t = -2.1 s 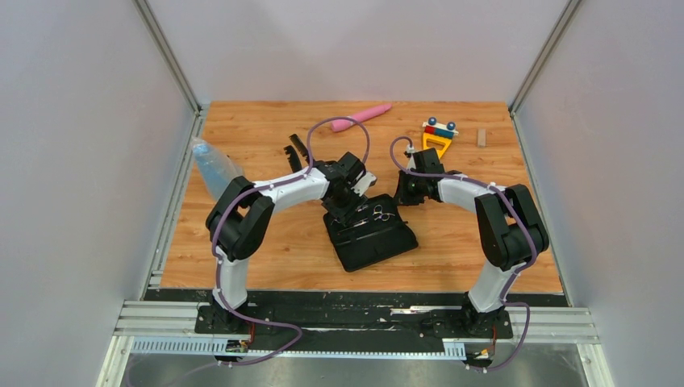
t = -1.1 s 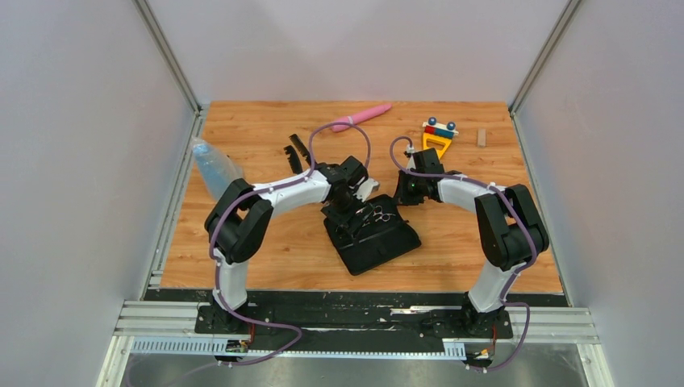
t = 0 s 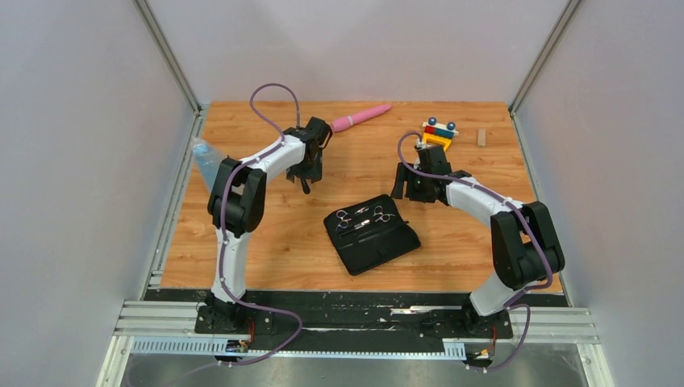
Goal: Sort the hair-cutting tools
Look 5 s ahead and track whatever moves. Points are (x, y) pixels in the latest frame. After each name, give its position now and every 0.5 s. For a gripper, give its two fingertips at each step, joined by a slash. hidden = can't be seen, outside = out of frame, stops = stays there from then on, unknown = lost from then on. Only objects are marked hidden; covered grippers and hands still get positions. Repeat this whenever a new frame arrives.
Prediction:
black comb with handle: (297, 169) (297, 169) (295, 190) (294, 211) (293, 221) (293, 221) (294, 221) (290, 226) stops
robot's left gripper: (295, 181)/(312, 181) (301, 183)/(309, 183) (297, 206)/(300, 205) (281, 237)/(301, 237) (280, 208)/(301, 205) (283, 210)/(300, 206) (288, 207)/(297, 206) (288, 209)/(295, 208) (282, 206)/(297, 204) (256, 225)/(284, 215) (259, 233)/(284, 224)
robot's right gripper: (393, 195)/(413, 197) (393, 195)/(414, 198) (394, 192)/(415, 194) (395, 190)/(416, 192) (395, 193)/(417, 195) (396, 195)/(417, 197) (396, 195)/(417, 197) (396, 194)/(417, 197) (395, 194)/(416, 196) (383, 200)/(402, 199) (350, 220)/(368, 210)

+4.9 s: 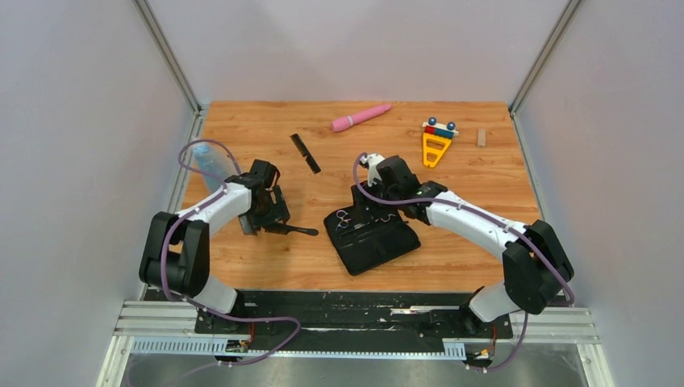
black open tool case: (372, 234) (372, 234) (378, 234) (385, 232) (385, 232) (385, 232) (385, 232) (386, 232) (385, 230) (385, 230) (390, 233)
black comb with handle: (285, 228) (298, 221) (323, 212) (328, 211) (328, 211) (328, 211) (327, 219) hidden (321, 224) (321, 230) (322, 259)
silver scissors: (352, 216) (352, 216) (357, 216) (364, 213) (364, 213) (364, 213) (364, 213) hidden (367, 212) (367, 212) hidden
silver scissors: (373, 218) hidden (378, 217) (386, 214) (386, 214) (386, 214) (386, 214) (387, 213) (387, 213) (387, 213) hidden
robot's left gripper: (257, 233)/(283, 222) (278, 221)/(297, 217) (309, 206)/(328, 206) (293, 196)/(319, 193) (243, 183)/(273, 175) (214, 191)/(248, 185) (202, 194)/(235, 185) stops
robot's right gripper: (353, 216)/(371, 208) (357, 229)/(375, 221) (385, 212)/(404, 211) (380, 206)/(400, 203) (348, 201)/(366, 192) (325, 213)/(339, 200) (315, 226)/(320, 220) (313, 259)/(320, 250) (326, 231)/(339, 219) (322, 234)/(330, 226) (316, 256)/(321, 251)

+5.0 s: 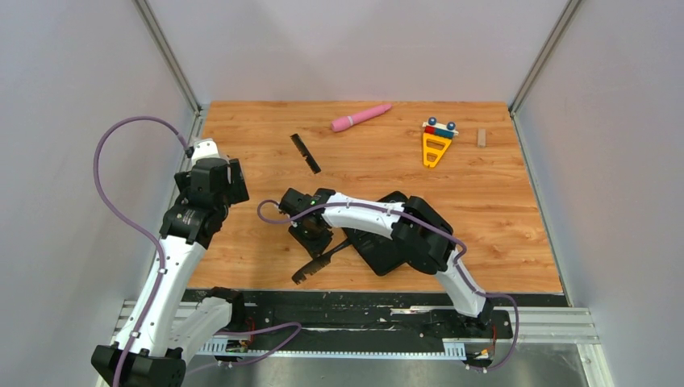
black comb with handle: (322, 261) (322, 261) (319, 260) (308, 248) stops
robot's left gripper: (201, 195)/(235, 186) (203, 195)/(237, 186) (204, 195)/(238, 186) (206, 195)/(239, 187) (254, 215)/(273, 210) (276, 236)/(278, 235) (274, 243)/(276, 242) stops
robot's right gripper: (316, 256)/(321, 251) (321, 256)/(336, 241) (324, 258)/(336, 242) (309, 243)/(316, 236) (321, 242)/(334, 230) (324, 245)/(336, 231) (322, 244)/(334, 230) (327, 249)/(338, 234) (334, 251)/(342, 236) stops

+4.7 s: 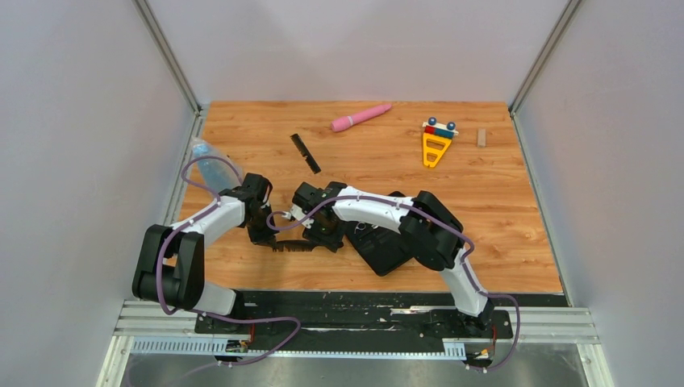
black open tool case: (390, 233) (390, 233) (390, 233) (390, 233) (390, 233) (390, 233) (390, 233) (390, 233) (381, 226) (370, 217) (364, 213)
black comb with handle: (307, 246) (308, 243) (310, 240) (311, 237) (311, 236) (310, 235) (309, 233) (307, 229) (303, 224) (303, 217) (315, 208)
silver scissors: (389, 216) (389, 216) (389, 216) (389, 216) (389, 216) (389, 216) (389, 216) hidden hidden hidden (371, 200)
robot's left gripper: (275, 245)/(275, 245) (275, 245)/(275, 245) (262, 234)/(278, 228) (255, 231)/(281, 218) (271, 238)/(291, 221) (283, 227)/(290, 218) (287, 217)/(287, 217) (279, 208)/(279, 208) (270, 203)/(270, 203) (275, 206)/(275, 206) (287, 190)/(287, 190)
robot's right gripper: (337, 249)/(341, 238) (338, 247)/(341, 241) (345, 249)/(348, 243) (344, 246)/(346, 240) (345, 246)/(348, 240) (342, 244)/(345, 238) (342, 246)/(348, 236) (365, 244)/(383, 231) (353, 245)/(372, 236) (326, 215)/(346, 208) (360, 185)/(381, 183)

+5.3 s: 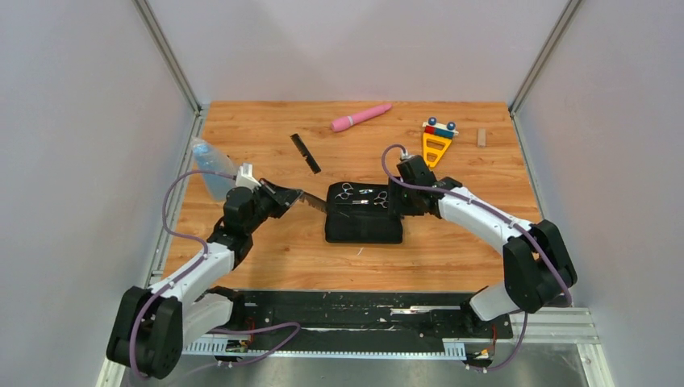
black comb with handle: (325, 205) (331, 206) (329, 212) (329, 213) (337, 219) (342, 221) (357, 222) stops
robot's left gripper: (301, 190)/(301, 190) (306, 189)/(306, 189) (304, 197)/(304, 197) (300, 198)/(300, 198) (309, 204)/(309, 204) (317, 212)/(317, 212) (334, 217)/(338, 215) (325, 222)/(349, 216) (313, 216)/(339, 212) (315, 215)/(341, 213) (323, 220)/(342, 219)
robot's right gripper: (389, 211)/(404, 211) (398, 238)/(401, 238) stops

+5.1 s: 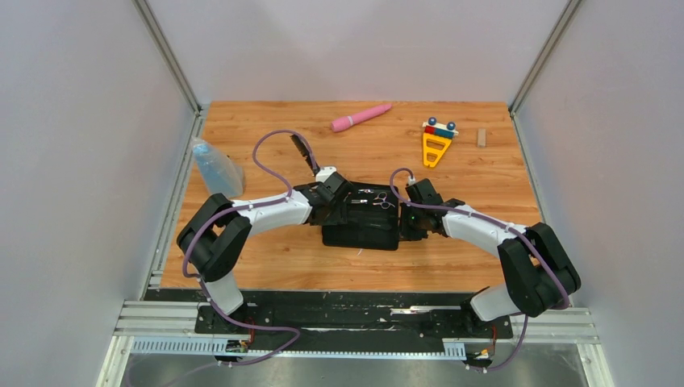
straight black comb: (306, 153) (306, 153) (306, 153) (306, 153) (306, 153) (306, 153) (306, 153) (306, 156) (305, 163) (291, 203) (285, 234)
robot's left gripper: (324, 220)/(342, 219) (330, 222)/(348, 221) (336, 223)/(356, 221) (334, 221)/(361, 219) (331, 216)/(358, 215) (299, 195)/(326, 188) (304, 161)/(320, 158) (311, 162)/(321, 161) (312, 174)/(317, 174) (293, 221)/(297, 221) (272, 240)/(293, 236)
robot's right gripper: (396, 238)/(398, 238) (397, 238)/(398, 238) (399, 239)/(401, 239) (401, 239)/(403, 239) (400, 238)/(402, 238) (403, 234)/(407, 234) (400, 228)/(421, 230) stops

